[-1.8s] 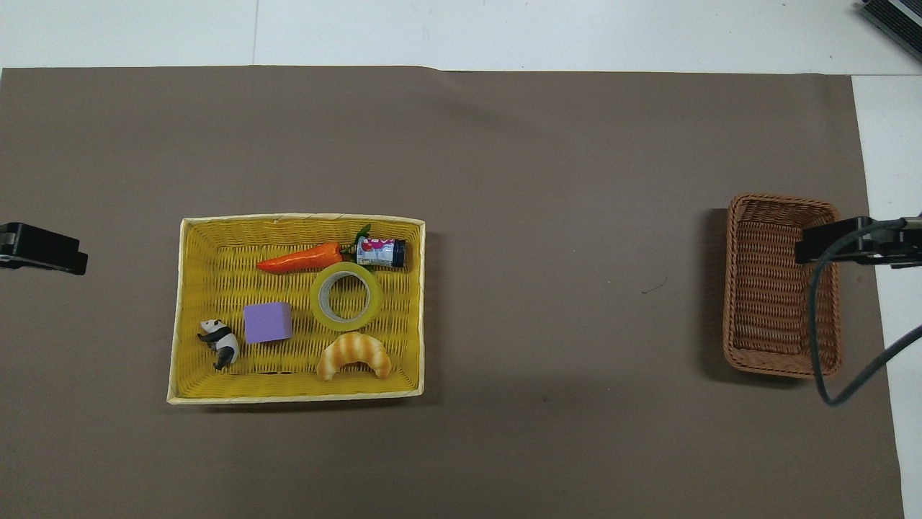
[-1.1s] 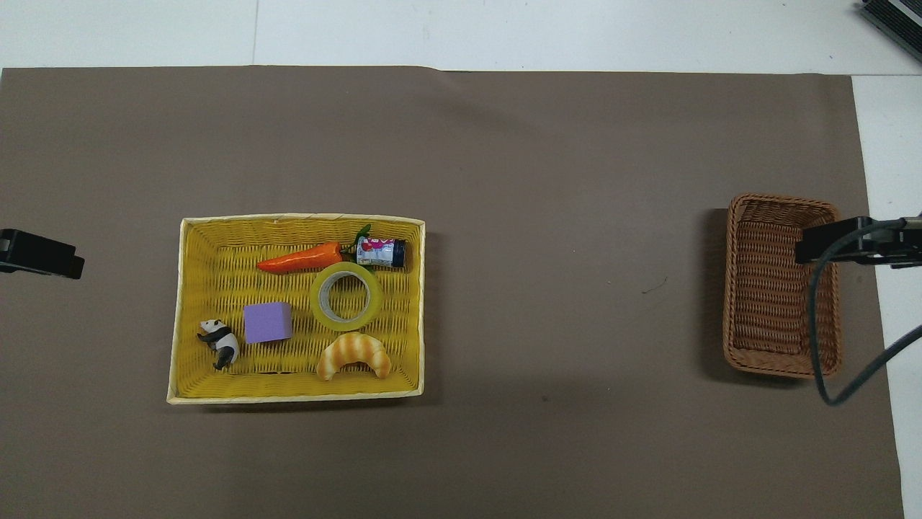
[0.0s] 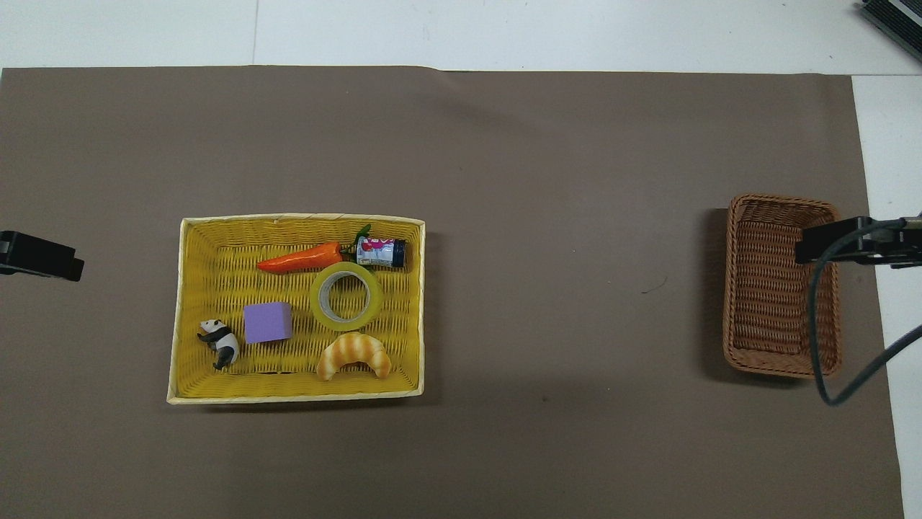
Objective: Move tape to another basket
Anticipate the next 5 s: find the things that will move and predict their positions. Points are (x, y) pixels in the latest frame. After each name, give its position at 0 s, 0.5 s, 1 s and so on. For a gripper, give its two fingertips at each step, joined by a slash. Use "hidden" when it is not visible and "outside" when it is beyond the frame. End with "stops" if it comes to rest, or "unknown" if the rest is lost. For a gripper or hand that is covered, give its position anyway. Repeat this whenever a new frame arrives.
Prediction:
yellow tape roll: (346, 296) (346, 296) (346, 296) (346, 296) (346, 296) (346, 296) (346, 296) (346, 296) (343, 291) (327, 274) (330, 260)
robot's left gripper: (72, 269)/outside (73, 270)/outside (100, 275)/(15, 264) (196, 270)/(120, 260) (266, 271)/(201, 264) (319, 274)/(265, 272) (333, 279)/(282, 277) (342, 295)/(302, 293) (326, 293)/(314, 292) (308, 278)/(295, 278) (291, 257)/(278, 259)
robot's right gripper: (899, 257)/(805, 252) (899, 257)/(805, 252) (899, 257)/(805, 252) (899, 257)/(805, 252) (899, 257)/(805, 252) (899, 257)/(805, 252) (899, 257)/(805, 252) (899, 257)/(805, 252) (899, 257)/(805, 252) (891, 258)/(798, 253) (784, 239)/(709, 230)

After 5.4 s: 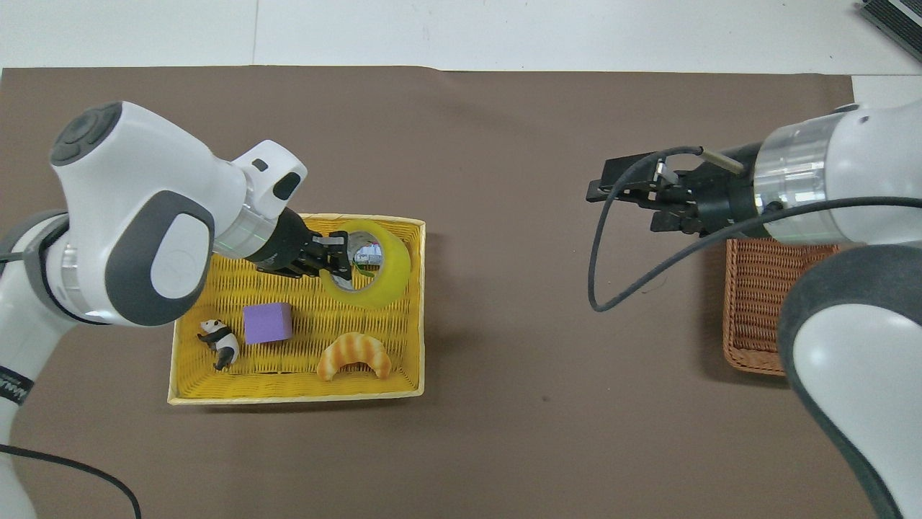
yellow tape roll: (364, 264) (469, 268) (524, 267) (547, 271) (558, 275) (562, 256) (584, 245) (675, 236) (761, 241) (800, 249) (789, 287)
robot's left gripper: (347, 271)/(334, 273) (459, 274)/(445, 278) (496, 271)/(482, 275) (524, 276)/(510, 280) (535, 279)/(521, 283) (542, 259)/(511, 271) (509, 228)/(451, 262) (395, 210)/(341, 242) (251, 212)/(187, 225) (148, 219)/(73, 220) (132, 228)/(57, 227)
robot's right gripper: (652, 220)/(592, 193) (577, 229)/(530, 196) (574, 248)/(529, 227) (577, 261)/(531, 245) (576, 261)/(547, 253) (567, 260)/(563, 259) (585, 251)/(584, 251) (683, 238)/(682, 238) (778, 239)/(778, 239) (829, 239)/(829, 240) (809, 280)/(808, 280)

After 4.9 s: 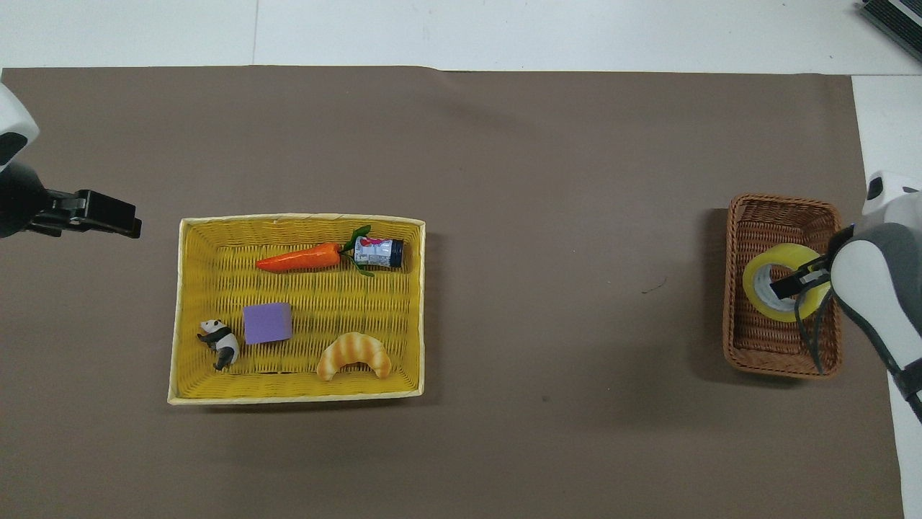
yellow tape roll: (787, 283) (790, 300) (784, 303) (780, 282) stops
robot's left gripper: (132, 227)/(57, 226) (133, 232)/(58, 231) (111, 242)/(31, 239) (101, 244)/(21, 242) (101, 244)/(21, 242) (101, 244)/(21, 242) (101, 244)/(21, 242) (99, 243)/(19, 241) (90, 241)/(7, 238) stops
robot's right gripper: (807, 276)/(807, 276) (804, 305)/(804, 305) (802, 294)/(794, 297) (822, 257)/(785, 255) (848, 230)/(807, 228) (886, 208)/(831, 211) (849, 231)/(777, 229) (886, 263)/(798, 255) outside/(838, 267) outside/(833, 262) outside/(830, 266)

